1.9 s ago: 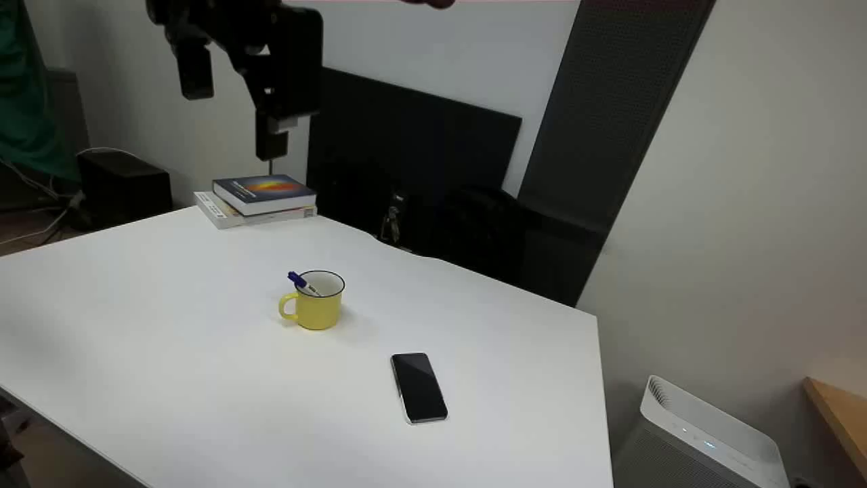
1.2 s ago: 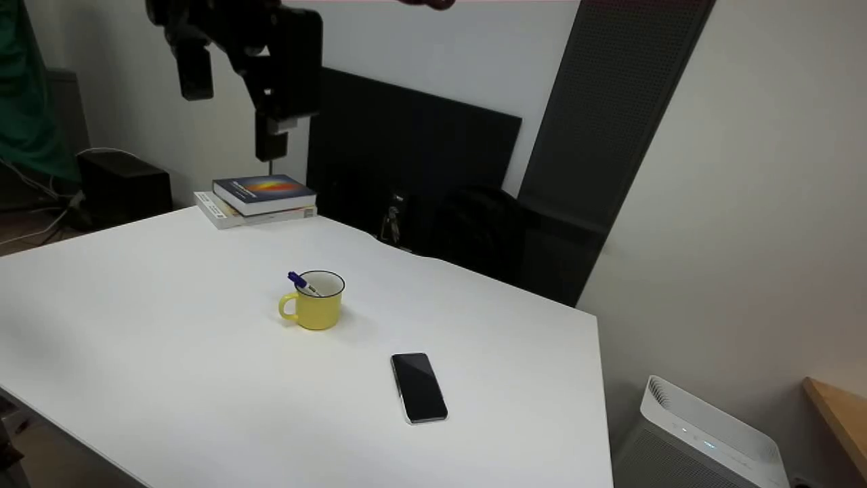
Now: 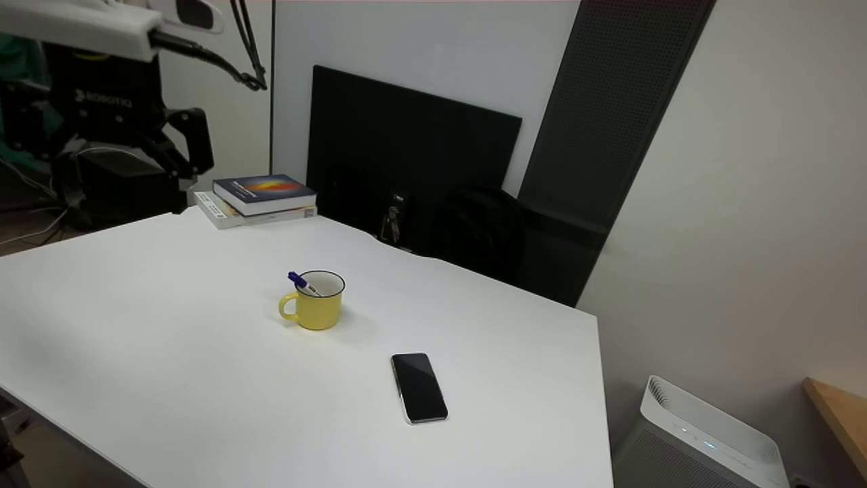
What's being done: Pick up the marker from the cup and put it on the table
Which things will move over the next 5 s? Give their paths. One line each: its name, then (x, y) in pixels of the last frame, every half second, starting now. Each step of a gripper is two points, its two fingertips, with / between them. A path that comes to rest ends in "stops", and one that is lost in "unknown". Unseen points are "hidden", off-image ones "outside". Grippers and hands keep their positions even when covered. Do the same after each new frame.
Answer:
gripper: (177, 207)/(78, 196) (195, 261)/(110, 265) (223, 271)/(154, 284) (268, 243)/(214, 259) (271, 252)/(216, 265) (272, 254)/(218, 269) (297, 254)/(247, 276) (324, 258)/(278, 282) (346, 256)/(305, 281) (342, 253)/(303, 277) (335, 255)/(297, 278)

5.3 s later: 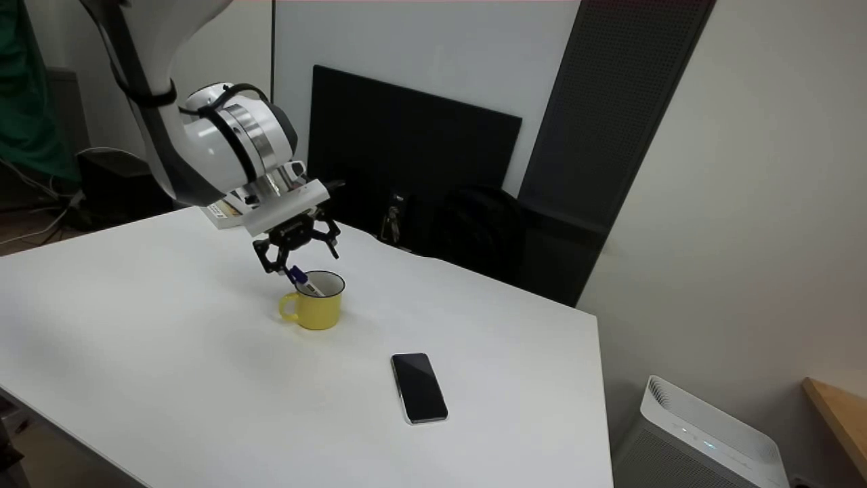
white marker with blue cap: (313, 289) (312, 289) (312, 290) (312, 290) (312, 290) (313, 290) (315, 291) (317, 290) (320, 281) (325, 259) (311, 229)
gripper: (334, 257)/(295, 279) (329, 254)/(291, 276) (325, 252)/(286, 274) (323, 256)/(283, 277) (322, 259)/(282, 280) (322, 262)/(282, 283) (316, 273)/(295, 283) (312, 275)/(303, 279) (315, 264)/(306, 269) (321, 241)/(313, 245) (306, 208)/(297, 213)

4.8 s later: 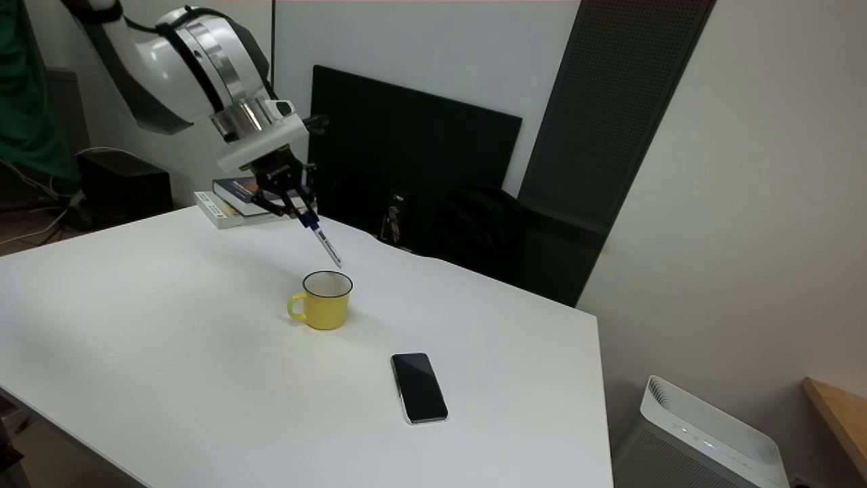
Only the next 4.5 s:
white marker with blue cap: (322, 239) (295, 216) (261, 203) (231, 216) (219, 239) (215, 249) (214, 243) stops
gripper: (316, 221)/(308, 226) (286, 198)/(278, 203) (250, 190)/(244, 197) (217, 203)/(212, 210) (206, 229)/(201, 236) (214, 231)/(196, 251) (241, 224)/(207, 247) (273, 223)/(234, 237) (278, 240)/(239, 242) (263, 250)/(230, 237)

